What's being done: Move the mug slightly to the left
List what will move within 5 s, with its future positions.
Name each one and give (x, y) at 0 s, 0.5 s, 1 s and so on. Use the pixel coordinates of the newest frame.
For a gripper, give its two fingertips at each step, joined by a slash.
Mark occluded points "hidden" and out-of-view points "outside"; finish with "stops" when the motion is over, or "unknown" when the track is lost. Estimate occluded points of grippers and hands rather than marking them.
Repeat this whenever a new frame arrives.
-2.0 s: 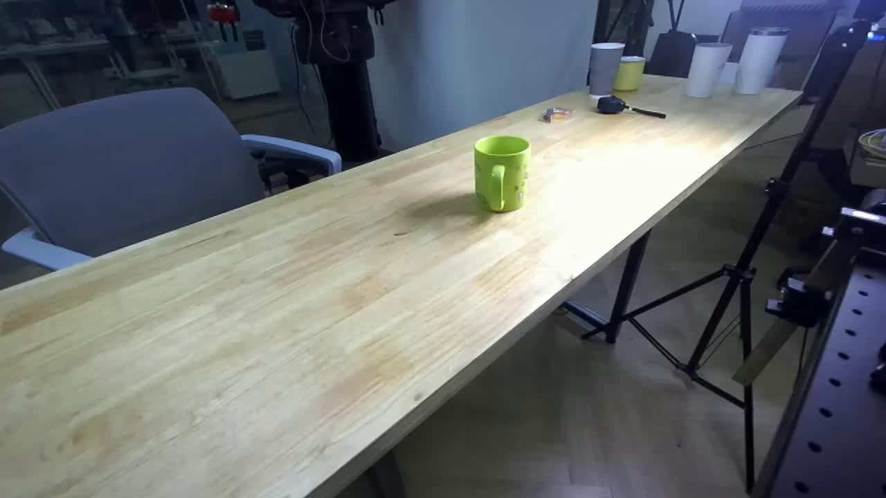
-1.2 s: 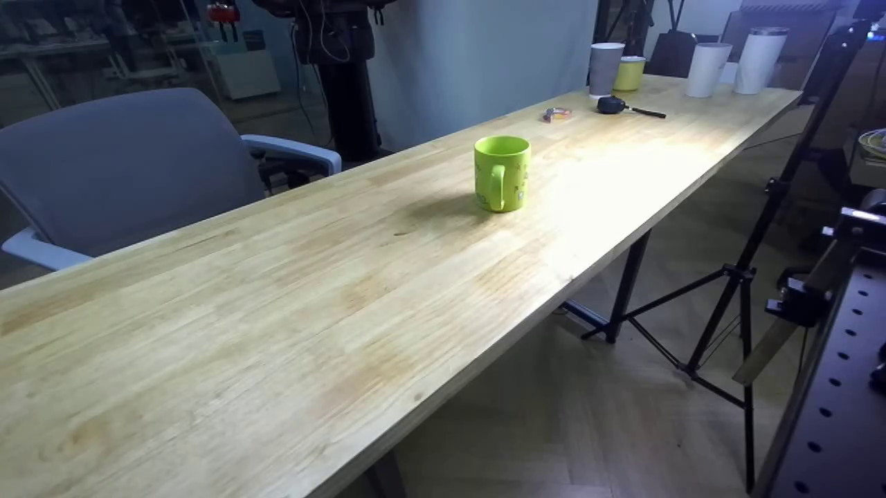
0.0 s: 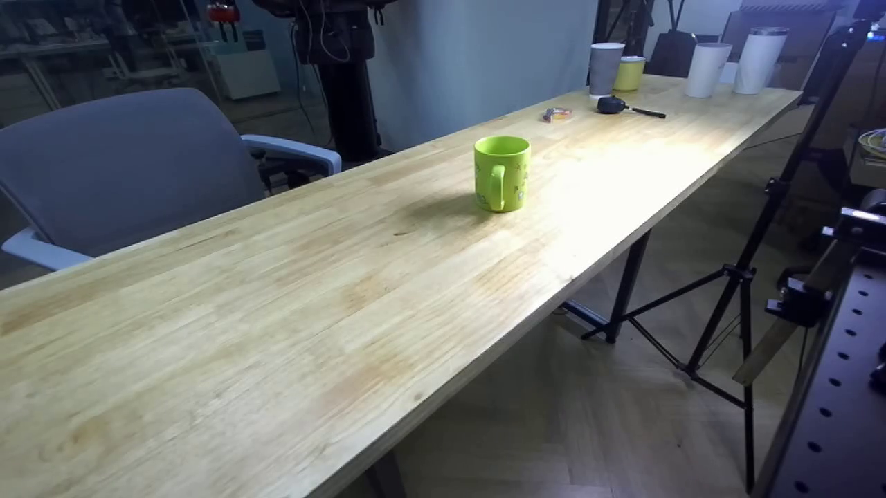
gripper: outside outside outside outside outside outside outside (485, 48)/(428, 53) (497, 95)/(445, 106) (511, 121)/(462, 134) (522, 128)/(475, 142)

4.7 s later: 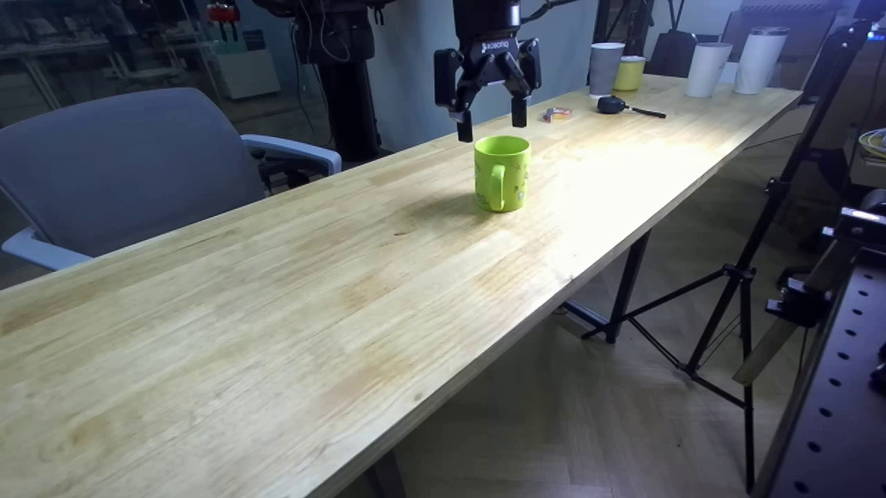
green mug: (501, 174) (501, 174) (501, 174) (501, 174) (501, 174) (501, 174) (503, 176) (503, 177) (493, 174) (478, 168) (459, 167)
gripper: (517, 127)/(469, 141) (522, 126)/(475, 141) (510, 129)/(466, 145) (504, 141)/(463, 156) (506, 149)/(466, 164) (500, 161)/(475, 171) (491, 169)/(486, 171) (490, 167)/(485, 169) (480, 158)/(475, 160) (471, 148)/(466, 150) (438, 156)/(433, 158)

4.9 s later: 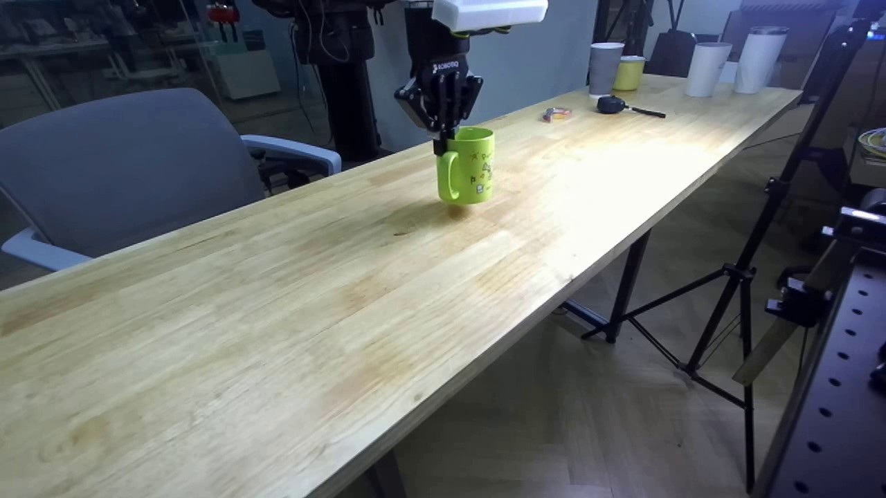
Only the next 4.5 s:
green mug: (467, 165) (440, 175) (413, 185) (393, 196) (401, 205) stops
gripper: (449, 153)/(444, 155) (409, 165)/(403, 167) (376, 177)/(371, 179) (369, 188)/(363, 192) (380, 202)/(375, 206) (389, 197)/(376, 206) (414, 180)/(378, 206) (407, 132)/(358, 162) (386, 71)/(330, 95) (387, 74)/(331, 98)

